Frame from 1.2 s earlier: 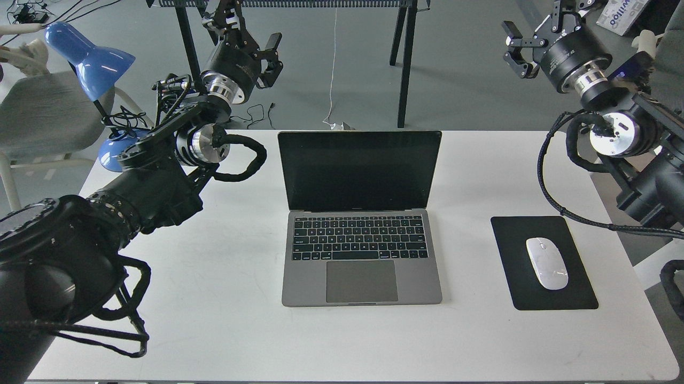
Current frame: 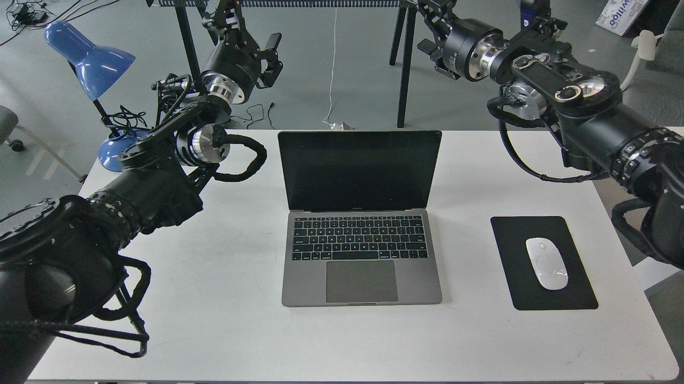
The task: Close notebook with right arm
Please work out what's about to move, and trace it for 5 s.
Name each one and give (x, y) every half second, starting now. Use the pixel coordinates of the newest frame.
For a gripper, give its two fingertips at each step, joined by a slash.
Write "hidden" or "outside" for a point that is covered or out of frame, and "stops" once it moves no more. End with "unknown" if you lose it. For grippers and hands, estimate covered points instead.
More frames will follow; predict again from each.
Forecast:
grey laptop: (360, 219) (360, 219) (360, 219) (360, 219) (361, 221) (361, 227) (362, 241) (362, 255) stops
robot's right gripper: (407, 0)/(420, 43) (391, 42)/(418, 70) (390, 62)/(417, 88) (380, 75)/(406, 102) (363, 85)/(389, 113) (343, 101)/(369, 128) (307, 146)/(337, 171) (328, 180)/(359, 201) (343, 218)/(375, 235) (354, 243)/(387, 256) (363, 261)/(395, 273)

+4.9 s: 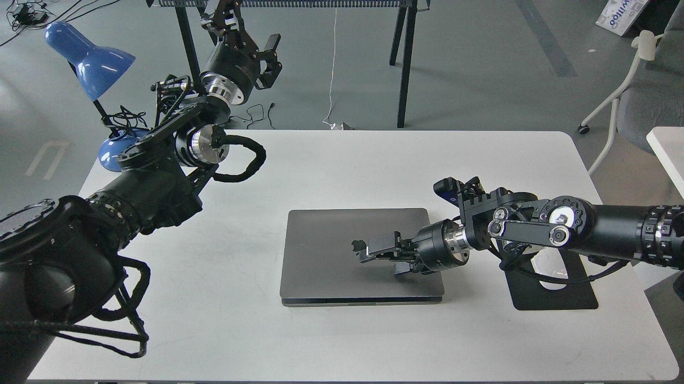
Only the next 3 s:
robot's right gripper: (362, 258)/(394, 271) (364, 263)/(396, 275) (354, 137)/(384, 158) outside outside/(505, 18) outside/(478, 38) outside/(465, 35)

